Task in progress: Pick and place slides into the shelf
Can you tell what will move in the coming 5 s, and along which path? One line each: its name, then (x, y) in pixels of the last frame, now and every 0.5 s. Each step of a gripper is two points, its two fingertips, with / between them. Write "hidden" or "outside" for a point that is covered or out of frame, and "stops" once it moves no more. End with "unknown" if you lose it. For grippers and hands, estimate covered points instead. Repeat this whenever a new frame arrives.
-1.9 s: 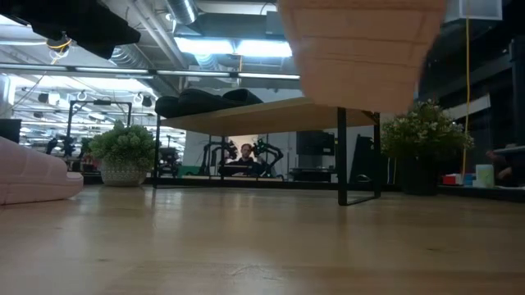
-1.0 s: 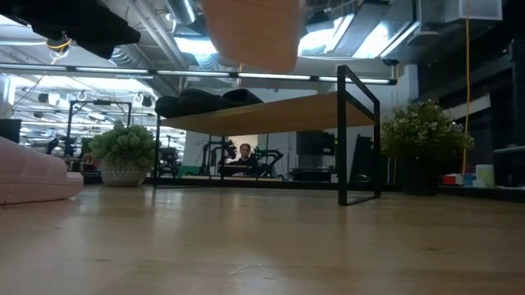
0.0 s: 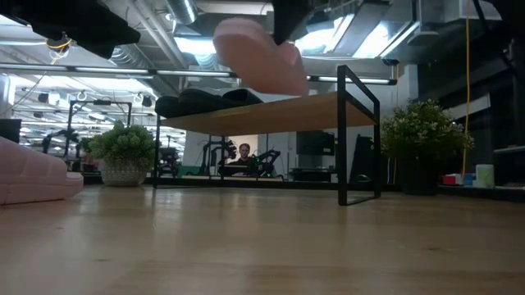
pink slide sandal: (262, 59) (269, 72) (269, 81) (267, 90) (265, 91) (262, 92) stops
robot's right gripper: (278, 46)/(278, 46) (284, 58)/(284, 58) (286, 68)/(286, 68) (282, 76)/(282, 76) (278, 77)/(278, 77) (275, 77)/(275, 77) (273, 78)/(277, 77) (274, 79)/(278, 78) (270, 61)/(270, 61) (283, 19)/(283, 19) outside

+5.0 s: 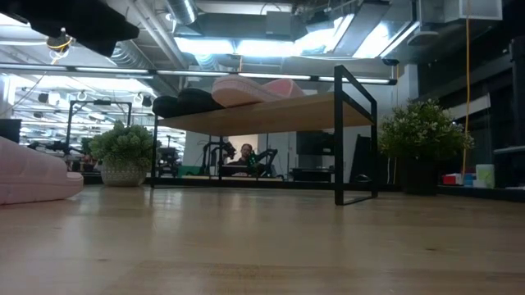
pink slide sandal: (23, 173) (23, 173) (23, 173) (23, 173) (23, 173) (23, 173) (23, 173) (23, 173) (23, 173) (26, 159) (43, 94)
robot's left gripper: (137, 34)/(125, 26) (123, 24)/(106, 12) (104, 12)/(84, 3) (66, 54)/(47, 49) outside outside outside outside outside outside (36, 58)/(36, 58)
robot's right gripper: outside (265, 18)/(265, 18) (284, 9)/(284, 9) (284, 30)/(284, 31) (285, 37)/(285, 37) (289, 44)/(289, 45) (292, 51)/(292, 51) stops

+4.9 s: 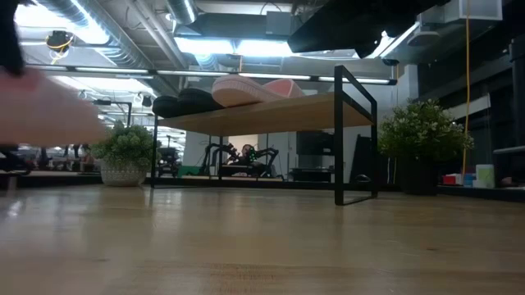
pink slide sandal: (31, 111) (89, 27) (156, 16) (259, 10) (285, 52) (297, 35) (313, 58) (322, 61) (323, 72) (319, 79) (316, 84)
robot's left gripper: (19, 80)/(19, 81) outside outside outside (291, 30)/(291, 30) (302, 0)/(302, 0) (318, 36)/(318, 36) (321, 43)/(321, 43) (323, 63)/(323, 63) (319, 64)/(319, 64) (316, 70)/(316, 70)
robot's right gripper: (293, 52)/(293, 52) (326, 0)/(326, 1) outside (441, 17)/(440, 17) (445, 35)/(444, 36) (445, 42)/(443, 44) (441, 48)/(439, 49) (441, 56)/(439, 57) stops

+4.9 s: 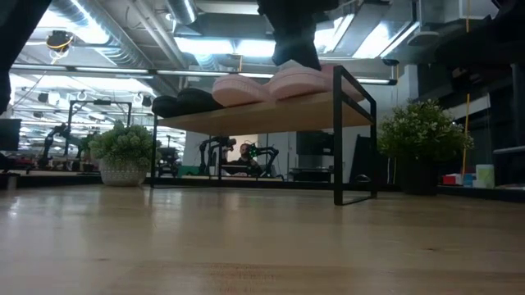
robot's left gripper: (316, 69)/(316, 69) (319, 70)/(319, 72) (319, 69)/(318, 73) (318, 64)/(318, 69) (309, 41)/(308, 44) outside (197, 19)/(197, 19) (170, 33)/(170, 33) (137, 49)/(137, 49) (124, 50)/(124, 50) (128, 64)/(128, 64)

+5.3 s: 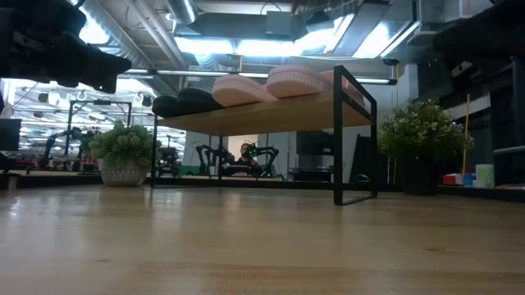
robot's right gripper: (437, 45)/(436, 47) outside outside/(389, 0) (386, 10)/(385, 10) (387, 11)/(386, 12) (422, 37)/(421, 38) (442, 23)/(441, 23) (435, 59)/(434, 59) (433, 66)/(432, 66) stops

